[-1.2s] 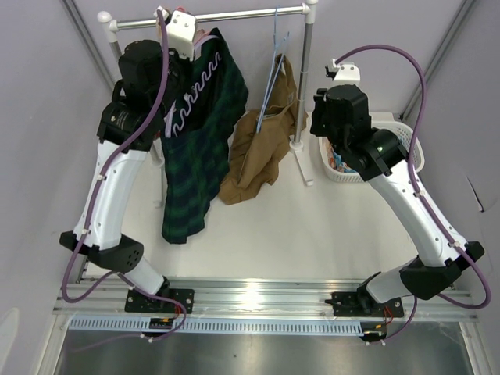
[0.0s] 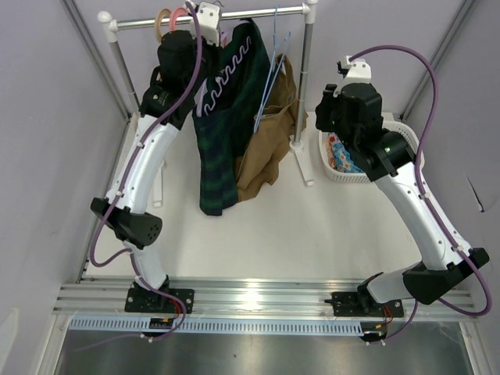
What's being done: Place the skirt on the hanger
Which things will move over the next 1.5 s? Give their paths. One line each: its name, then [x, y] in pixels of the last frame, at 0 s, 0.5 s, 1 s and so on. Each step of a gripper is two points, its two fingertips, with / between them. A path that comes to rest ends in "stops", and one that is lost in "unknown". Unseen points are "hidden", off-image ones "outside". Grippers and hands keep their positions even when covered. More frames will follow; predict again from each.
lavender wavy hanger: [221, 69] [235, 67] stops
robot's left gripper: [219, 47]/[221, 47] [235, 49]/[236, 49] [225, 39]/[242, 45] [202, 25]/[227, 35]
robot's right gripper: [318, 108]/[323, 108] [322, 107]/[326, 108] [321, 111]/[326, 111] [324, 116]/[340, 118]

